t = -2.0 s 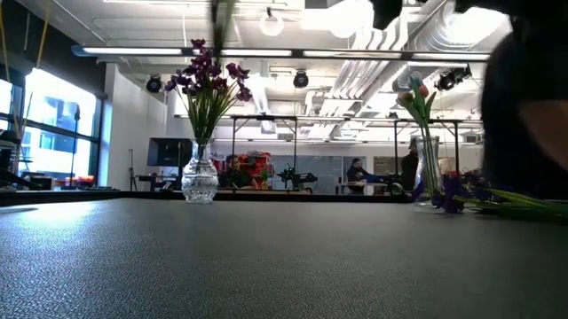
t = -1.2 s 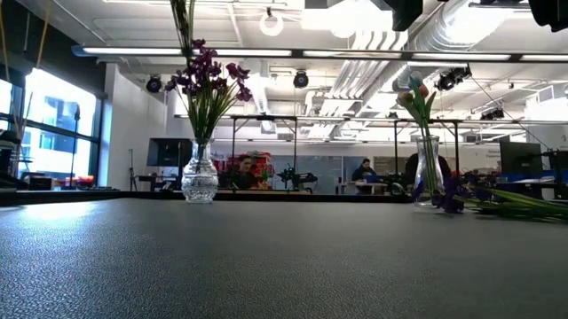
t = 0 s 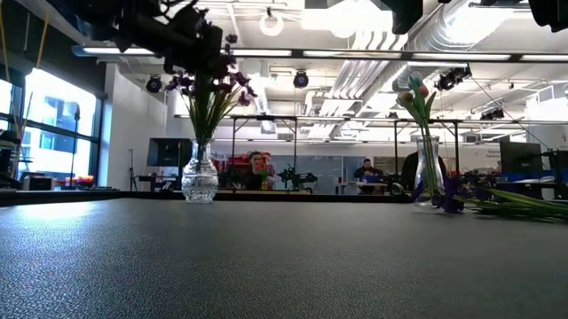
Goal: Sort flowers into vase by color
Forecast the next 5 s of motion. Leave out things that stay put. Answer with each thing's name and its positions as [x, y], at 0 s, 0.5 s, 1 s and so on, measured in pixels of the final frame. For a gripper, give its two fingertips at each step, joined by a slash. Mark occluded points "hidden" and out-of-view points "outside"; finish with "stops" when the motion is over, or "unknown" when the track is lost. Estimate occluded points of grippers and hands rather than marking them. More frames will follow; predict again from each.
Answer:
dark purple iris bunch: [202, 71] [202, 87] [201, 81] [203, 84] [203, 81] [204, 81] [206, 86] [209, 82] [212, 79] [210, 76] [209, 75]
left gripper: [213, 69]/[217, 67] [211, 85]/[215, 83] [207, 82]/[211, 80] [209, 86]/[212, 84] [207, 68]/[210, 67] [203, 70]/[207, 69] [204, 89]/[209, 87] [209, 84]/[214, 82] [215, 80]/[220, 77] [204, 68]/[217, 66] [195, 52]/[216, 47]

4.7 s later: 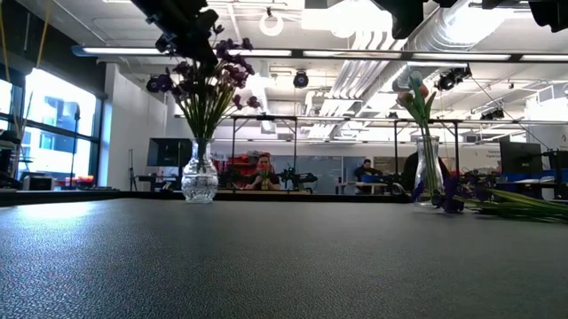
left gripper: [197, 65]/[217, 63] [193, 43]/[215, 36] [189, 30]/[211, 20] [184, 54]/[197, 48] [182, 74]/[190, 72] [198, 83]/[208, 81] [211, 91]/[222, 88] [210, 95]/[217, 92] [210, 99]/[215, 96] [207, 100]/[216, 96] [198, 95]/[210, 89]

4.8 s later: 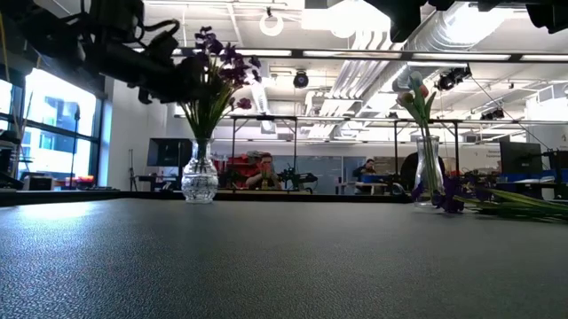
left gripper: [204, 97]/[217, 91] [188, 90]/[198, 85] [171, 83]/[179, 79] [154, 76]/[160, 73] outside outside outside [23, 208]/[32, 205] [38, 215]/[50, 210] [12, 210]/[23, 206] [8, 192]/[16, 188]
right gripper: [391, 42]/[400, 42] [394, 47]/[398, 58] [396, 53]/[395, 74] [399, 58]/[392, 90] [392, 53]/[388, 84] [387, 51]/[385, 82] [385, 52]/[383, 81] [384, 47]/[383, 78] [385, 52]/[383, 83] [401, 136]/[401, 158] [414, 197]/[419, 208]

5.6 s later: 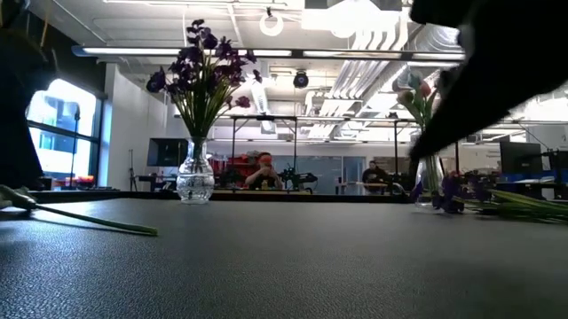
white tulip: [49, 208] [71, 207] [106, 200] [106, 200] [125, 200] [178, 193] [297, 174] [403, 178] [437, 189] [440, 199] [444, 208]
left gripper: [32, 188]/[43, 183] [43, 211]/[56, 206] [90, 166]/[110, 156] [80, 103]/[88, 98] [40, 84]/[47, 80] [25, 91]/[33, 85] [34, 83]/[41, 77] [84, 93]/[94, 84] [116, 104]/[129, 93] [124, 110]/[138, 101] [131, 116]/[146, 110]
right gripper: [409, 154]/[413, 160] [319, 127]/[331, 138] [243, 111]/[254, 127] [143, 127]/[147, 159] [116, 131]/[123, 193] [160, 159]/[182, 199] [293, 174]/[298, 178] [404, 179]/[408, 183] [438, 190]/[443, 195] [435, 201]/[440, 206] [431, 211]/[437, 217]

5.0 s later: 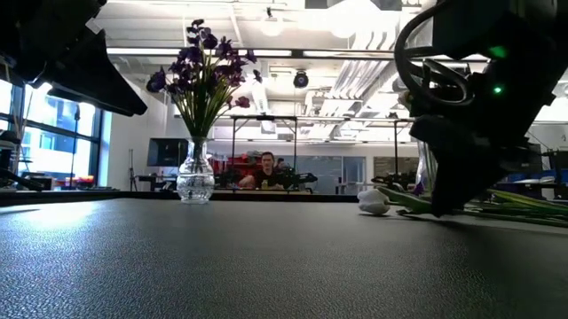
white tulip: [444, 208] [443, 136] [441, 63] [416, 23] [414, 39] [435, 36] [433, 47] [425, 70] [421, 102] [420, 113] [420, 113]
left gripper: [131, 116]/[146, 110] [137, 117]/[151, 111] [143, 118]/[155, 112] [156, 124]/[164, 119] [150, 120]/[157, 114] [159, 115]/[170, 110] [160, 118]/[173, 113] [159, 121]/[172, 116] stops
right gripper: [431, 211]/[437, 217] [425, 125]/[430, 131] [418, 39]/[423, 45] outside outside [433, 18]/[438, 22] [424, 35]/[425, 44] [412, 54]/[409, 69] [399, 68]/[395, 90] [383, 47]/[392, 69] [403, 45]/[415, 52]

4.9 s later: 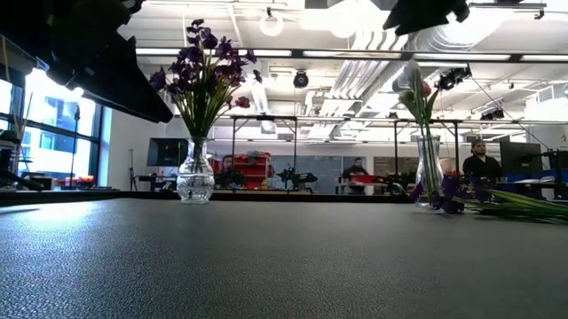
dark purple iris bunch: [497, 200] [497, 200] [497, 200] [466, 199] [404, 99] [376, 40] [361, 40] [347, 40] [317, 40] [296, 43] [291, 41]
left gripper: [159, 123]/[173, 118] [159, 123]/[173, 118] [157, 131]/[167, 126] [152, 142]/[160, 136] [168, 110]/[175, 105] [228, 54]/[235, 47] [264, 19]/[272, 13] [269, 6]/[278, 4] [269, 19]/[278, 17] [268, 28]/[276, 22] [255, 16]/[262, 12]
right gripper: [383, 28]/[397, 35] [481, 113]/[486, 120] [552, 184]/[563, 195] [545, 210]/[553, 215] [427, 86]/[433, 91] [365, 6]/[373, 10] [352, 2]/[363, 5] [338, 1]/[350, 4] [306, 8]/[317, 13] [282, 18]/[292, 23] [277, 17]/[287, 22]

